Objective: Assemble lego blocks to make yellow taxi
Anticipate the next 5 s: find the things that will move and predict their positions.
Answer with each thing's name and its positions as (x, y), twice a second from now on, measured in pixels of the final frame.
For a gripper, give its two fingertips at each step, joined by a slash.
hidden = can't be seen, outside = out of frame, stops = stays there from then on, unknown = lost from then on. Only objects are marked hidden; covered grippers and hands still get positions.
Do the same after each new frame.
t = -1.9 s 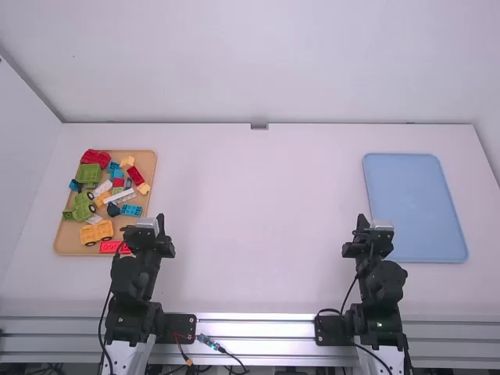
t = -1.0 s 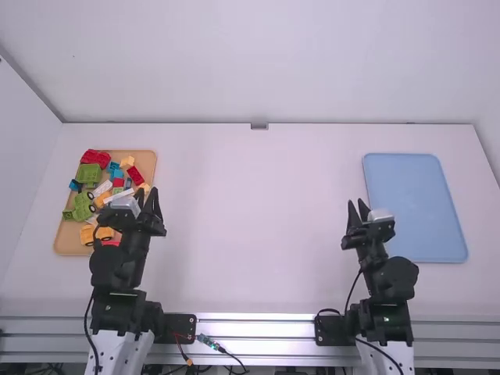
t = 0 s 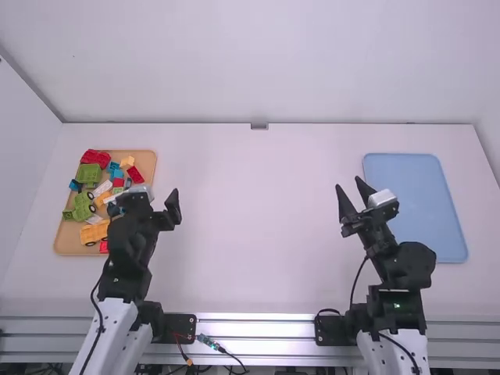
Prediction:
robot's left gripper: (147, 192)/(175, 190) (148, 189)/(180, 186) (151, 198)/(183, 195) (143, 190)/(177, 184) (142, 192)/(175, 184) (93, 221)/(119, 195) (106, 221)/(128, 196) (104, 242)/(116, 211) (92, 247)/(94, 215) (100, 241)/(101, 214) (102, 241)/(102, 215)
robot's right gripper: (337, 184)/(354, 178) (327, 173)/(353, 163) (318, 157)/(353, 145) (314, 164)/(348, 157) (312, 162)/(346, 157) (311, 166)/(345, 162) (306, 162)/(338, 156) (299, 163)/(330, 159) (287, 162)/(319, 153) stops

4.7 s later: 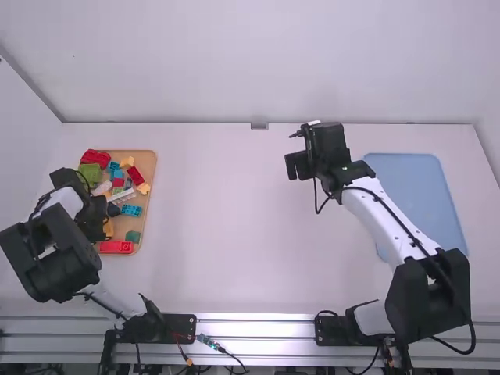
yellow lego car base: (96, 232) (97, 232) (97, 231) (97, 230) (97, 230) (97, 230) (97, 230) (98, 229) (96, 226) (86, 214) (136, 195)
robot's left gripper: (100, 238)/(101, 213) (102, 242)/(102, 215) (105, 242)/(104, 216) (106, 239)/(105, 221) (106, 243)/(103, 216) (104, 244)/(101, 217) (104, 243)/(102, 219) (105, 242)/(104, 224) (106, 242)/(105, 226) (87, 222)/(89, 206) (130, 188)/(143, 175)

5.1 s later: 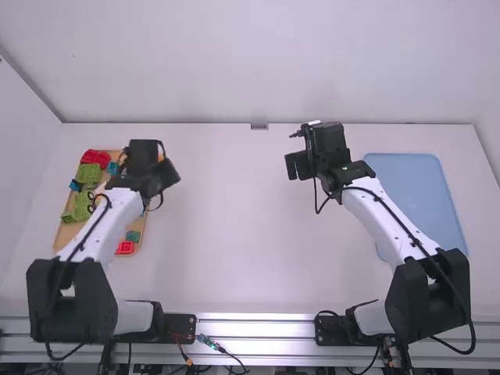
yellow lego car base: (149, 191) (198, 208) (232, 221) (245, 226) (251, 227) stops
robot's left gripper: (154, 179)/(170, 171) (204, 202)/(217, 213) (232, 209)/(236, 225) (244, 219)/(244, 236) (247, 210)/(244, 239) (228, 182)/(231, 212) (125, 151)/(159, 154) (111, 163)/(143, 153) (118, 182)/(147, 167) (137, 196)/(163, 179) (120, 200)/(144, 179)
robot's right gripper: (289, 160)/(321, 151) (301, 165)/(331, 159) (300, 179)/(332, 171) (305, 186)/(337, 178) (304, 187)/(335, 178) (304, 183)/(335, 174) (304, 180)/(336, 171) (308, 176)/(340, 168) (308, 176)/(341, 168) (306, 176)/(338, 168) (303, 177)/(334, 168)

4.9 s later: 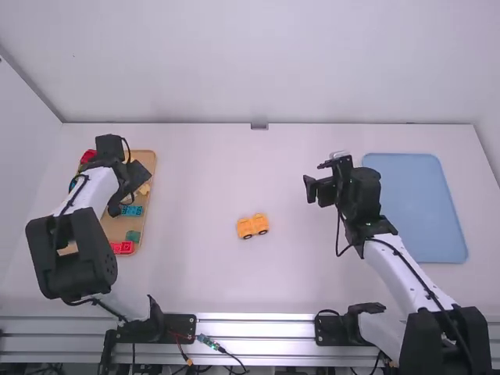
small yellow lego brick: (144, 188) (144, 188) (144, 188) hidden hidden hidden hidden hidden hidden hidden (234, 175)
robot's left gripper: (117, 198)/(142, 177) (128, 197)/(152, 178) (136, 192)/(156, 174) (136, 195)/(151, 181) (138, 198)/(151, 185) (139, 195)/(149, 185) (140, 194)/(148, 186) (141, 191)/(147, 185) (136, 170)/(143, 165) (196, 157)/(204, 155) (229, 172)/(233, 175)
robot's right gripper: (304, 176)/(336, 168) (303, 177)/(333, 168) (302, 177)/(333, 168) (302, 177)/(333, 168) (302, 178)/(333, 169) (302, 178)/(333, 169) (302, 178)/(333, 169) (302, 177)/(333, 168) (298, 178)/(327, 167) (288, 171)/(312, 160) (265, 183)/(267, 163)

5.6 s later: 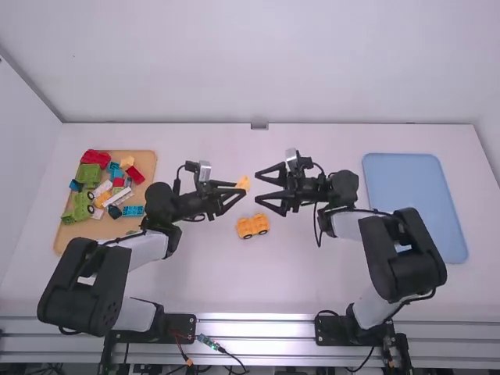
small yellow lego brick: (243, 185) (252, 183) (254, 180) (255, 178) (255, 179) (259, 177) (262, 176) (266, 174) (288, 186) (297, 200) (297, 214)
robot's left gripper: (241, 186)/(244, 190) (250, 184)/(252, 189) (253, 180)/(255, 185) (253, 179)/(254, 184) (254, 181)/(255, 186) (254, 180)/(255, 188) (247, 180)/(255, 193) (218, 182)/(239, 189) (186, 173)/(216, 179) (193, 168)/(222, 175) (192, 168)/(222, 175)
robot's right gripper: (256, 197)/(256, 175) (252, 192)/(253, 176) (254, 185)/(255, 172) (255, 184)/(255, 174) (256, 182)/(256, 176) (256, 182)/(256, 176) (253, 173)/(255, 170) (263, 166)/(270, 165) (286, 181)/(294, 179) (295, 199)/(303, 198) (292, 209)/(300, 209)

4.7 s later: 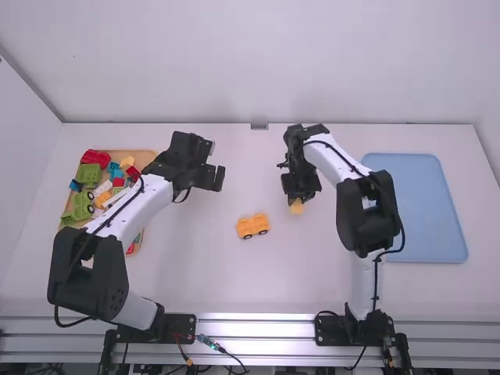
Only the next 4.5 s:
small yellow lego brick: (297, 206) (296, 219) (298, 224) stops
robot's left gripper: (193, 168)/(222, 175) (192, 168)/(222, 175) (192, 170)/(222, 177) (192, 170)/(222, 177) (192, 170)/(222, 177) (192, 170)/(222, 177) (192, 171)/(222, 176) (197, 168)/(226, 175) (206, 174)/(231, 192) (206, 185)/(230, 209)
robot's right gripper: (292, 202)/(300, 202) (292, 218)/(300, 218) (295, 222)/(303, 222) (291, 220)/(305, 220) (297, 220)/(311, 220) (280, 214)/(310, 216) (281, 221)/(308, 228) (289, 218)/(316, 228) (287, 222)/(314, 230) (294, 224)/(305, 227)

